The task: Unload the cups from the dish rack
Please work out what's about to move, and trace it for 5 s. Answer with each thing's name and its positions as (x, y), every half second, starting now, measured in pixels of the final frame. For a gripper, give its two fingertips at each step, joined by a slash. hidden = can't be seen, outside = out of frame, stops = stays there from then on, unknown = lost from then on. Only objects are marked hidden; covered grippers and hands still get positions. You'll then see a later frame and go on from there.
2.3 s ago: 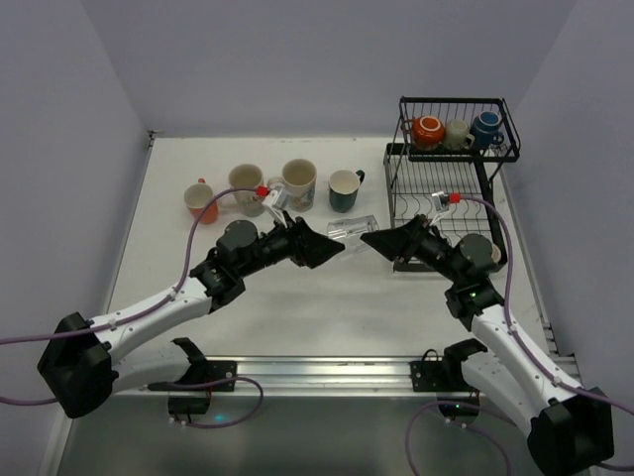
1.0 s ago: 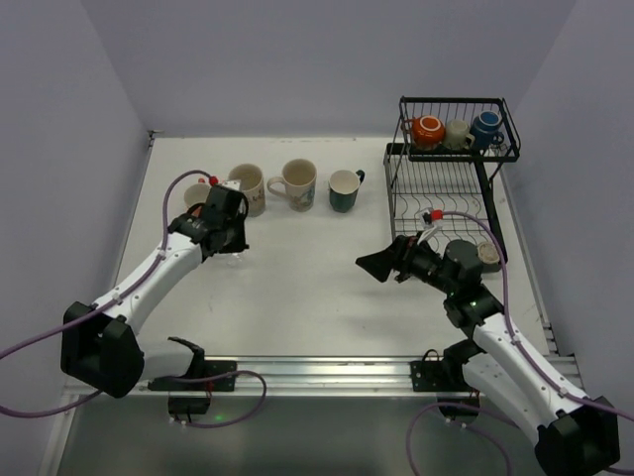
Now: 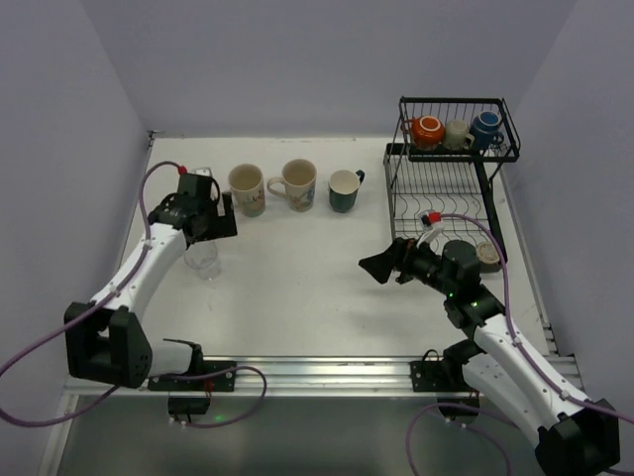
small speckled beige cup: (486, 256) (486, 256) hidden (486, 256) (486, 255) (479, 237) (412, 228) (346, 238) (323, 244) (301, 246) hidden
robot's left gripper: (196, 237)/(230, 232) (231, 207)/(261, 219) (267, 251)/(291, 278) (265, 256)/(290, 285) (262, 255)/(288, 281) (263, 254)/(290, 279) (277, 257)/(301, 279) (314, 256)/(331, 268) (326, 251)/(335, 257) (313, 252)/(313, 252) (263, 251)/(264, 251)
robot's right gripper: (360, 261)/(380, 257) (408, 223)/(432, 229) (470, 236)/(498, 255) (475, 239)/(505, 258) (472, 244)/(501, 260) (477, 239)/(497, 250) (409, 211)/(428, 218) (340, 241)/(347, 241) (329, 251)/(330, 253) (326, 254)/(326, 257) (344, 256)/(358, 252)

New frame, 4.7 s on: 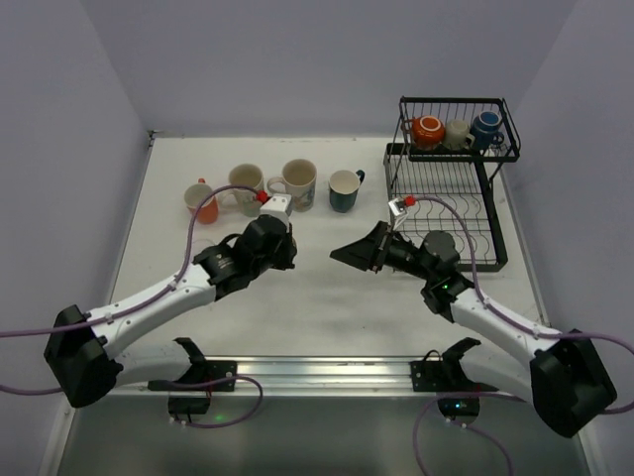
small speckled beige cup: (286, 248) hidden (245, 252) stops
blue mug: (485, 130) (485, 130) (485, 130) hidden hidden (485, 130) (485, 130) (485, 130) (485, 128) (474, 123) (396, 159)
robot's left gripper: (293, 250)/(293, 250) (260, 245)/(260, 245) (246, 254)/(262, 255) (240, 208)/(276, 212) (249, 222)/(281, 234) (265, 228)/(295, 245) (264, 229)/(295, 245) (262, 228)/(293, 244) (261, 228)/(292, 243) (265, 228)/(295, 244) (302, 208)/(322, 221)
robot's right gripper: (331, 254)/(337, 254) (348, 261)/(366, 255) (353, 261)/(375, 255) (365, 197)/(384, 194) (443, 110)/(466, 116) (469, 98)/(506, 110) (472, 116)/(506, 126) (476, 119)/(504, 130) (478, 118)/(502, 127) (483, 99)/(508, 108) (389, 154)/(405, 156)

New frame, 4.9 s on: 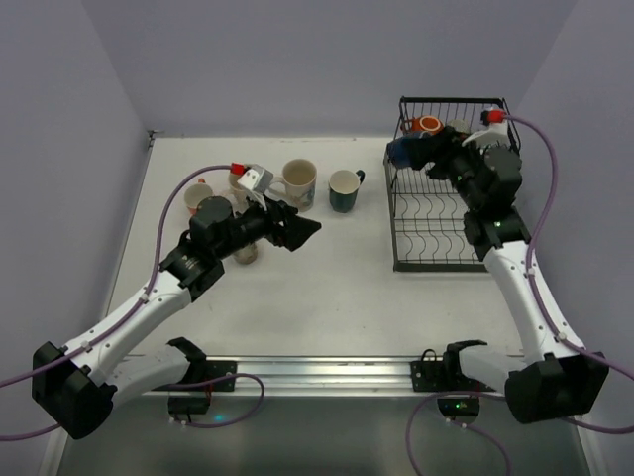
blue mug: (404, 152) (332, 215) (326, 212) (319, 219) (318, 219) (314, 215) (293, 233) (281, 239) stops
robot's left gripper: (297, 211)/(319, 224) (316, 213)/(327, 222) (312, 214)/(322, 220) (293, 218)/(312, 227) (310, 230)/(319, 238) (316, 228)/(316, 228) (297, 239)/(297, 239) (286, 250)/(286, 250) (277, 240)/(287, 245) (268, 202)/(296, 212) (262, 215)/(291, 229)
robot's right gripper: (409, 139)/(428, 143) (333, 208)/(338, 207) (326, 202)/(330, 204) (322, 210)/(326, 211) (319, 211)/(323, 213) (317, 208)/(320, 211) (331, 234)/(342, 237) (351, 240)/(371, 238) (350, 237)/(372, 234) (383, 175)/(399, 176) (456, 107)/(477, 113)

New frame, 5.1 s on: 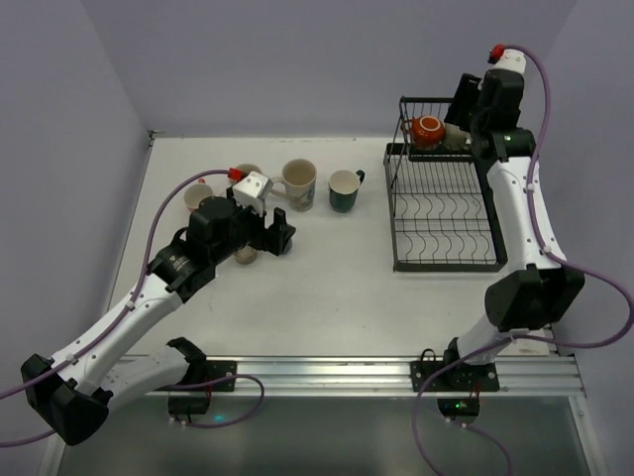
small grey-green mug: (457, 135) (457, 135) (458, 134) (461, 128) (437, 133) (367, 177) (319, 219) (306, 225) (284, 245) (262, 278) (261, 281)
robot's left gripper: (265, 214)/(294, 229) (270, 215)/(299, 230) (272, 218)/(300, 232) (272, 218)/(300, 232) (289, 215)/(309, 227) (318, 225)/(329, 236) (317, 227)/(325, 237) (321, 228)/(322, 229) (290, 259)/(292, 259) (269, 285)/(272, 286) (260, 262)/(290, 270)
robot's right gripper: (455, 107)/(481, 113) (458, 120)/(486, 124) (446, 128)/(475, 129) (452, 129)/(474, 130) (454, 104)/(476, 109) (344, 191)/(355, 191) (312, 215)/(314, 218) (310, 219)/(310, 223) (331, 231)/(343, 233) (353, 234)/(375, 231) (360, 213)/(387, 210)

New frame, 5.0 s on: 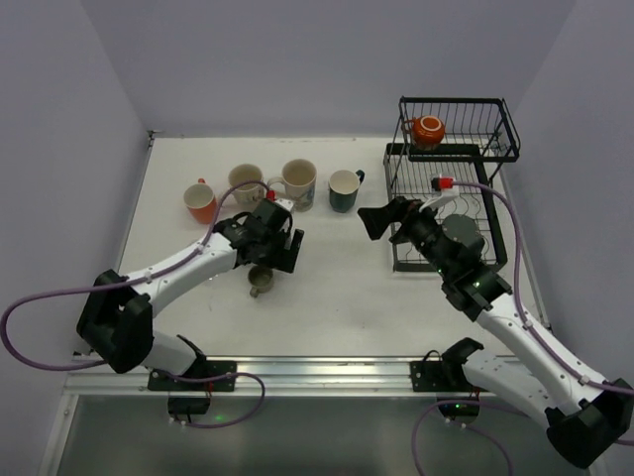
round red-orange mug: (427, 132) (427, 132) (427, 132) (427, 132) (427, 132) (434, 129) (435, 117) (388, 171) (347, 221) (334, 230) (326, 228)
robot's left gripper: (261, 258)/(291, 266) (256, 212)/(290, 226) (258, 218)/(292, 232) (258, 219)/(291, 233) (257, 219)/(289, 233) (257, 219)/(290, 233) (261, 218)/(292, 232) (300, 222)/(320, 236) (320, 226)/(332, 240) (333, 232)/(339, 242) (336, 236)/(336, 236)
robot's right gripper: (361, 209)/(389, 207) (419, 127)/(453, 132) (423, 117)/(460, 113) (413, 126)/(445, 121) (414, 130)/(443, 126) (423, 124)/(452, 121) (431, 110)/(463, 112) (374, 179)/(396, 175) (346, 219)/(353, 216) (336, 229)/(340, 228) (333, 231)/(335, 232)

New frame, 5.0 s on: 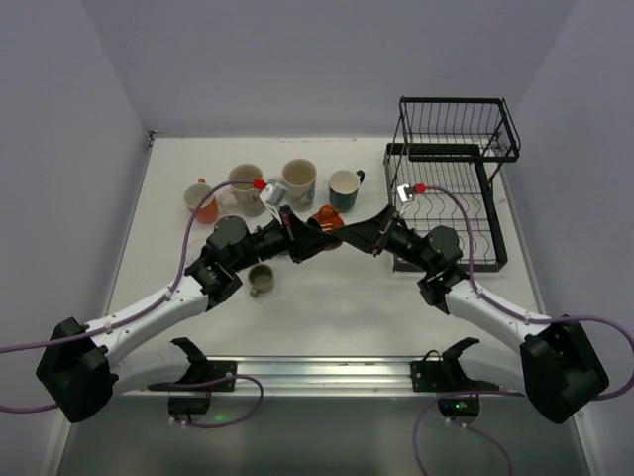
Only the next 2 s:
round red-orange mug: (326, 228) (303, 255) (310, 269) stops
robot's left gripper: (336, 236)/(336, 236) (311, 267)/(311, 267) (322, 276)/(324, 277) (309, 260)/(338, 273) (259, 184)/(296, 200)
robot's right gripper: (333, 231)/(335, 232) (363, 233)/(379, 229) (379, 237)/(403, 234) (385, 232)/(411, 228) (436, 214)/(466, 215)

